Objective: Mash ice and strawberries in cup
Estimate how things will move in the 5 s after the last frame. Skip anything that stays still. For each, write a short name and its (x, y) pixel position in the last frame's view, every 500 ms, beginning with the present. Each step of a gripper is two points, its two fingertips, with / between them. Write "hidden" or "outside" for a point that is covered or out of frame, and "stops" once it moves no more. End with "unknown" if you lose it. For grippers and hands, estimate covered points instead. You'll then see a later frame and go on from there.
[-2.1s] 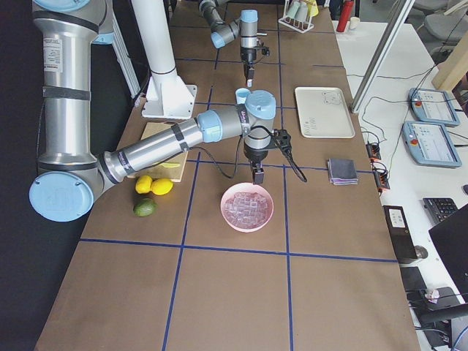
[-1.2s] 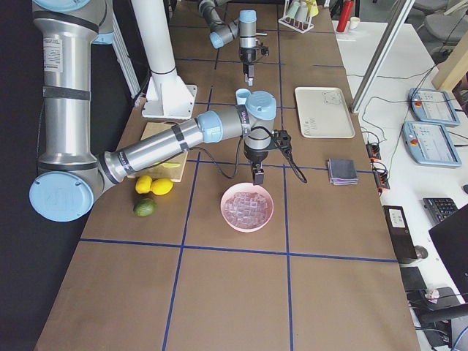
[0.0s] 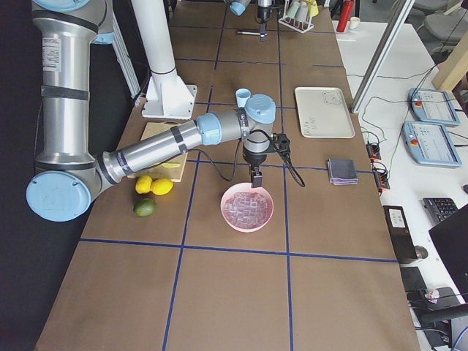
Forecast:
robot's left gripper: (265, 36)/(263, 40) (270, 21)/(268, 27) (265, 24)/(264, 29) (260, 30)/(260, 35) (257, 32)/(257, 38) (255, 33)/(255, 39) (254, 34)/(254, 39) (255, 36)/(254, 39) (259, 36)/(259, 38) (262, 35)/(260, 37) (257, 50)/(254, 51)

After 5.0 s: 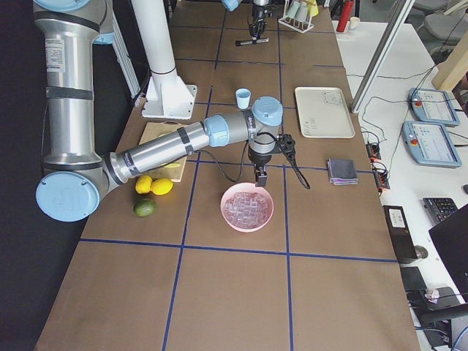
metal muddler with black tip: (252, 42) (252, 52) (252, 63) (250, 69) (246, 72) (244, 75) (242, 78) (241, 77) (241, 77) (242, 72) (246, 62)
robot's left gripper: (257, 49)/(254, 50) (264, 62)/(260, 64) (259, 68)/(255, 69) (251, 70)/(247, 72) (250, 72)/(245, 74) (248, 77)/(243, 79) (245, 80)/(240, 82) (244, 81)/(239, 83) (244, 79)/(239, 81) (243, 70)/(238, 72) (250, 61)/(246, 64)

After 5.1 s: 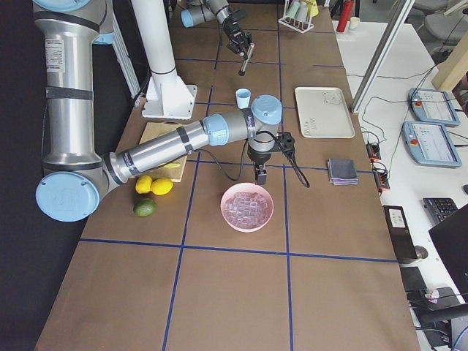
metal muddler with black tip: (246, 60) (254, 53) (254, 44) (255, 35) (256, 33) (257, 30) (257, 31) (258, 32) stops
robot's left gripper: (252, 59)/(248, 61) (261, 52)/(258, 55) (260, 39)/(259, 42) (255, 33)/(255, 36) (259, 31)/(258, 34) (259, 34)/(259, 36) (260, 35)/(260, 38) (261, 37)/(261, 40) (260, 37)/(260, 40) (260, 36)/(260, 41) (263, 32)/(263, 39)

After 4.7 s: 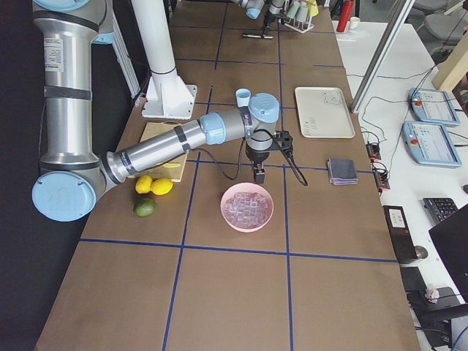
robot's left gripper: (261, 34)/(261, 41) (267, 25)/(266, 32) (271, 4)/(271, 8) outside outside outside stops
robot's right gripper: (253, 162)/(257, 183) (252, 166)/(255, 188) (246, 191)/(250, 214) (243, 208)/(248, 232) (242, 211)/(246, 235) (242, 212)/(246, 237) (242, 211)/(246, 235) (241, 210)/(245, 234) (240, 211)/(244, 235) stops

